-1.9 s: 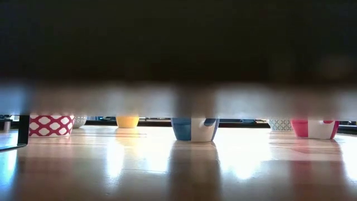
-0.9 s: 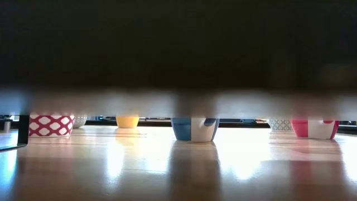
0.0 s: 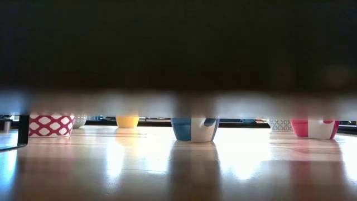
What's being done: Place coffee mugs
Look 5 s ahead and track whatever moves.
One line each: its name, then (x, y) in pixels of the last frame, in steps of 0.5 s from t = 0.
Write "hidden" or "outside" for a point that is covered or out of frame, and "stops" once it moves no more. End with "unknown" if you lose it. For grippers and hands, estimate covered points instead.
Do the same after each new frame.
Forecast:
yellow mug: (127, 116) (127, 116) (127, 116) (127, 116) (127, 116) (127, 116) (127, 116) (127, 116) (127, 116) (128, 116) (134, 111)

